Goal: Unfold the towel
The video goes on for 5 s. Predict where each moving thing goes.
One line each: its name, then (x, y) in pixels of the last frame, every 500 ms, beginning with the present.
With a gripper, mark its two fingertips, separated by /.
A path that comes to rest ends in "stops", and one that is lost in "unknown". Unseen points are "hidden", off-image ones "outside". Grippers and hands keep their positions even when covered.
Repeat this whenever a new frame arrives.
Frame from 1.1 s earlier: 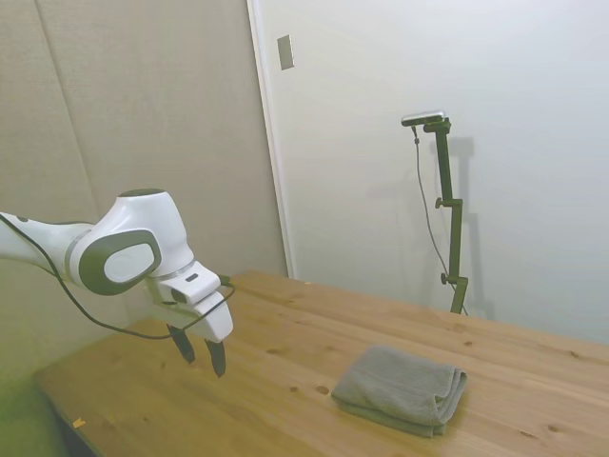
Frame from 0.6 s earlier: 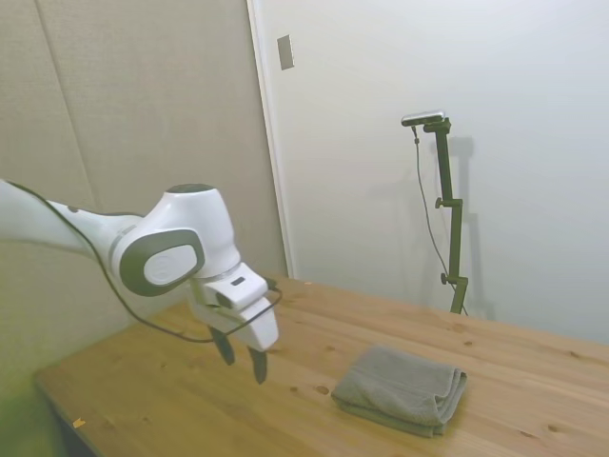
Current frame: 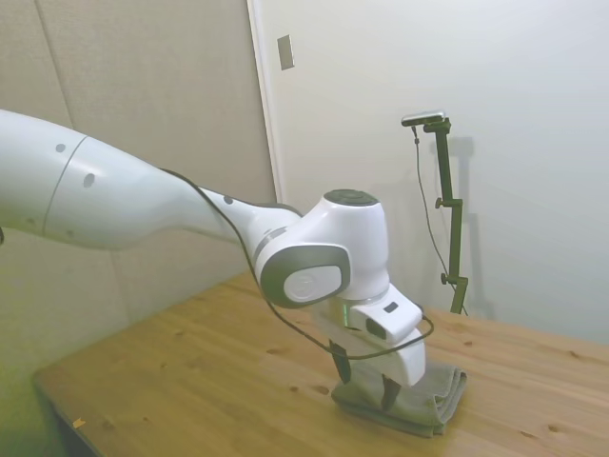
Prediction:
grey towel: (400, 390) (400, 390) (400, 390) (400, 390) (400, 390) (400, 390) (400, 390) (400, 390) (395, 386) (377, 376) (363, 372)
gripper: (389, 407)/(352, 380) (447, 427)/(401, 395) (436, 432)/(395, 394) (454, 442)/(413, 399) (450, 440)/(409, 398) (446, 445)/(408, 406) (438, 434)/(414, 409) (425, 421)/(422, 418) (409, 381)/(409, 381) (335, 330)/(335, 330) (291, 320)/(291, 320)

